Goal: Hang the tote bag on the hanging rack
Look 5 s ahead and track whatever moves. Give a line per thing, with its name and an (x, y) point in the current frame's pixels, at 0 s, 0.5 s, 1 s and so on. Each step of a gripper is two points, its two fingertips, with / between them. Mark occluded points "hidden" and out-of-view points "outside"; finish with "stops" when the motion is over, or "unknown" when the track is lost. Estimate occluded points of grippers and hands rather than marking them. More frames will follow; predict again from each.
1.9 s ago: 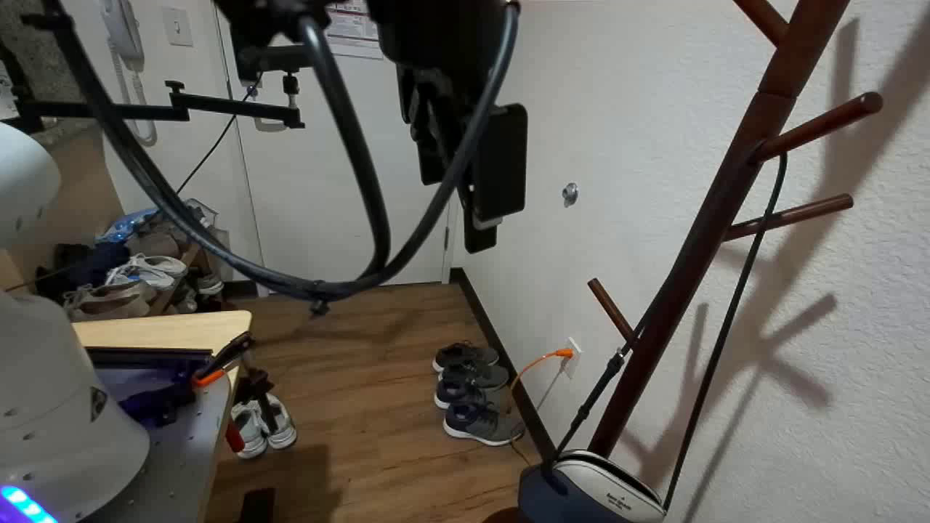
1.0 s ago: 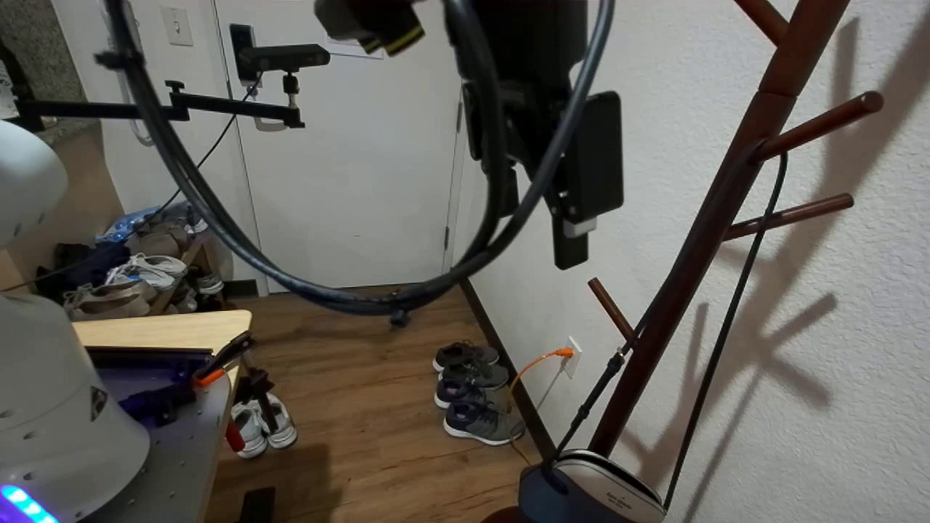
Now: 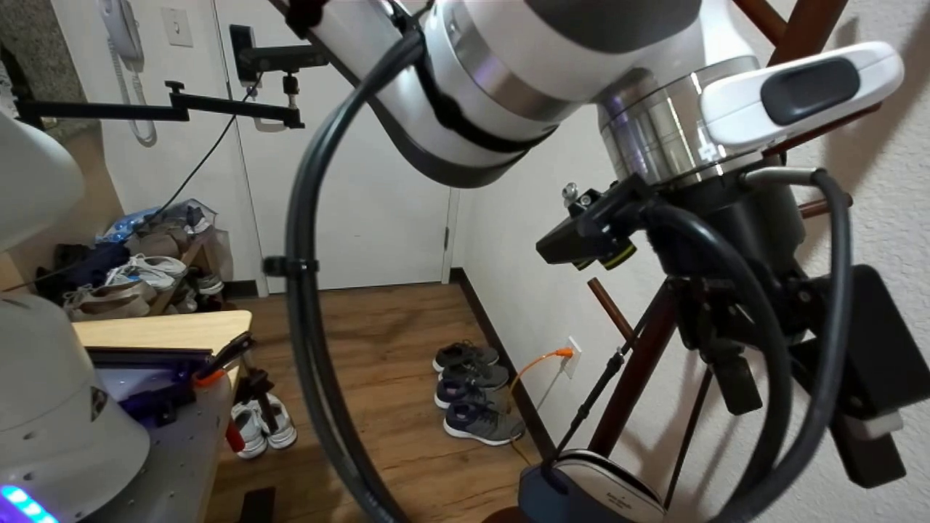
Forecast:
gripper: (873, 475)/(752, 412) (899, 470)/(762, 417) outside/(870, 500) outside outside outside outside outside outside outside outside

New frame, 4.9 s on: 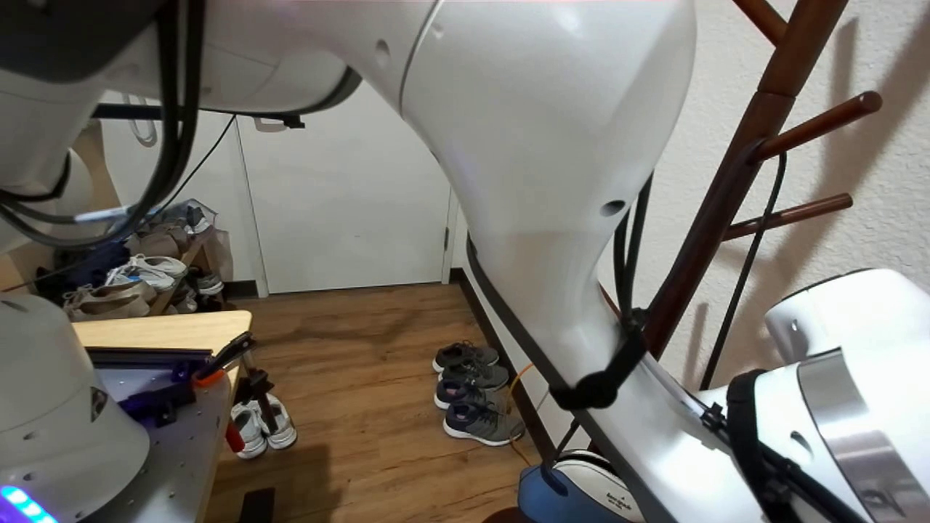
cream canvas tote bag: hidden hidden hidden hidden hidden hidden hidden (851, 432) (776, 392) (801, 409) (792, 363)

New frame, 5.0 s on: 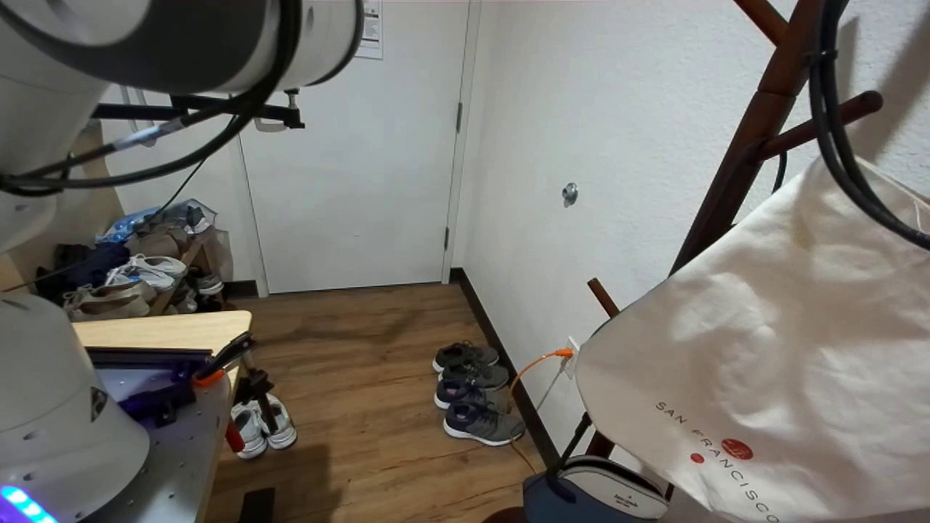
cream canvas tote bag: (792, 363) (810, 366) (796, 334) (787, 309) (789, 295) (773, 256) (761, 244) (758, 273) (754, 302) (724, 320) (690, 329)
gripper: outside outside outside outside outside outside outside outside outside (876, 127)/(869, 126) (813, 141)/(807, 139)

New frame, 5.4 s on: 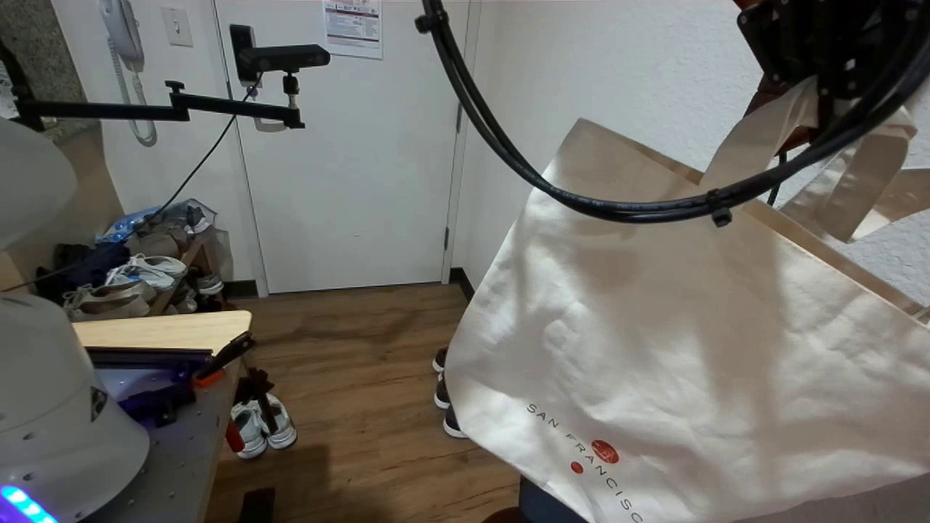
cream canvas tote bag: (695, 331) (721, 313) (735, 295) (725, 287) (734, 290) (729, 277) (724, 264) (718, 260) (710, 272) (698, 283) (672, 292)
gripper: (834, 143)/(828, 142) (919, 127)/(912, 126) (878, 109)/(872, 108) (871, 107)/(865, 106) (905, 113)/(899, 112) outside (897, 55)/(891, 55) (830, 104)/(826, 103) (827, 108)/(822, 107) (818, 110)/(813, 109) (802, 102)/(797, 101)

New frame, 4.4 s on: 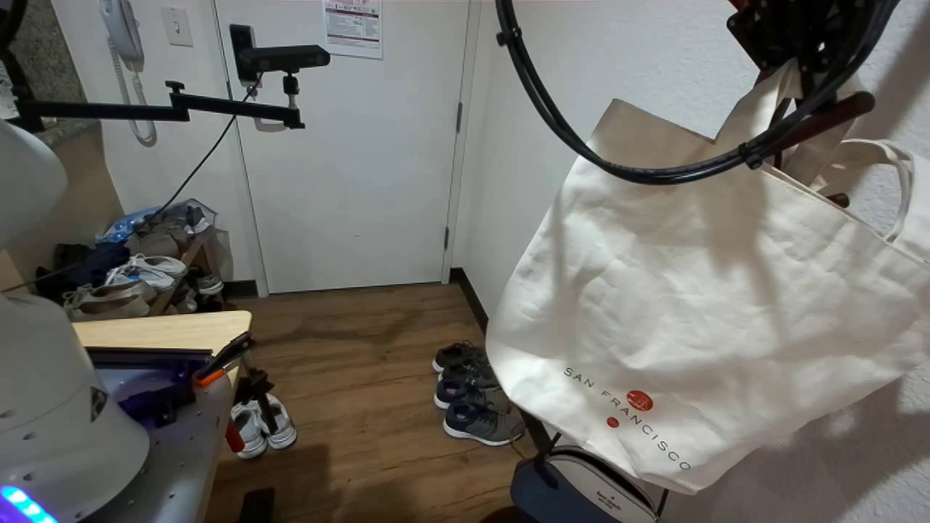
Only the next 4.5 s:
cream canvas tote bag: (703, 282) (677, 290) (652, 298) (583, 329) (596, 366) (667, 402) (691, 411) (674, 404) (670, 404) (683, 404)
gripper: (819, 109)/(814, 108) (813, 98)/(807, 98) (740, 126)/(736, 125) (641, 210)/(638, 208) (643, 244)/(639, 241) (671, 252)/(639, 230) (784, 233)/(685, 203) (775, 192)/(663, 175) (597, 169)/(544, 147) (553, 159)/(510, 137)

